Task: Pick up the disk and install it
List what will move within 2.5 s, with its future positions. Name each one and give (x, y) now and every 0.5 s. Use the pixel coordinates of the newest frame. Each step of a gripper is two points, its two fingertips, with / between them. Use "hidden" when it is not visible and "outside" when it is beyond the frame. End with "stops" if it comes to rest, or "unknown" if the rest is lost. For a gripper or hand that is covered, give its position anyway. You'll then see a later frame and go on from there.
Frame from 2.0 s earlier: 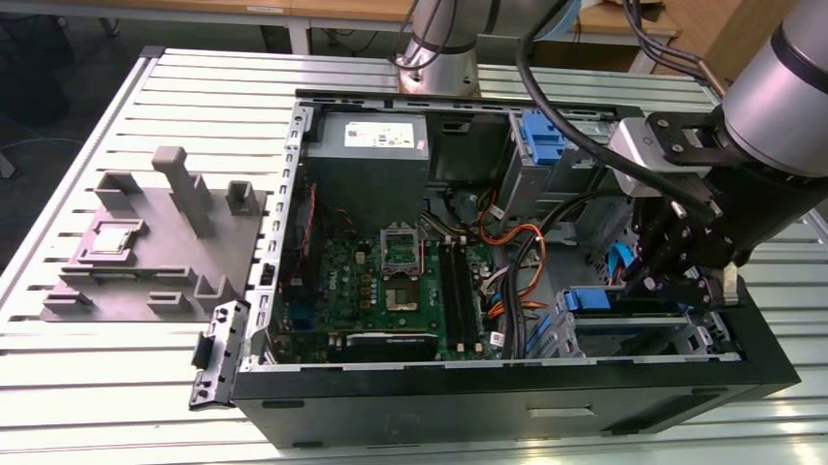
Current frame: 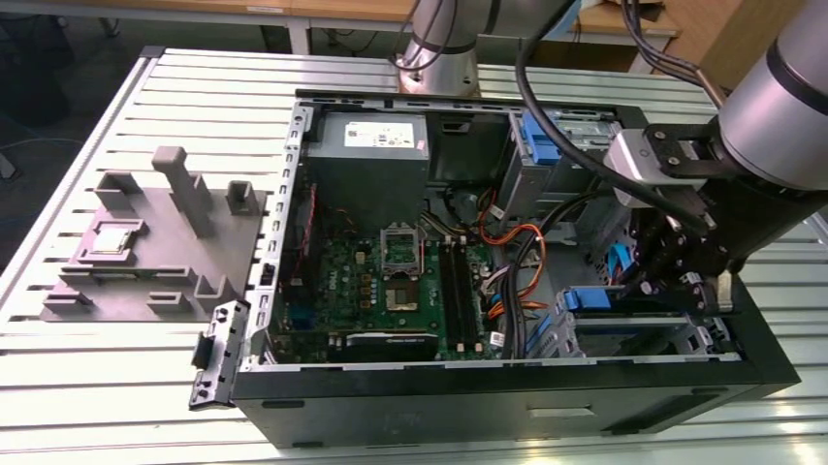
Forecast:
gripper: (633, 285)/(636, 291) (632, 287)/(634, 293) (631, 287)/(633, 293) (632, 281)/(637, 294) (640, 272)/(645, 286) (642, 271)/(647, 283)

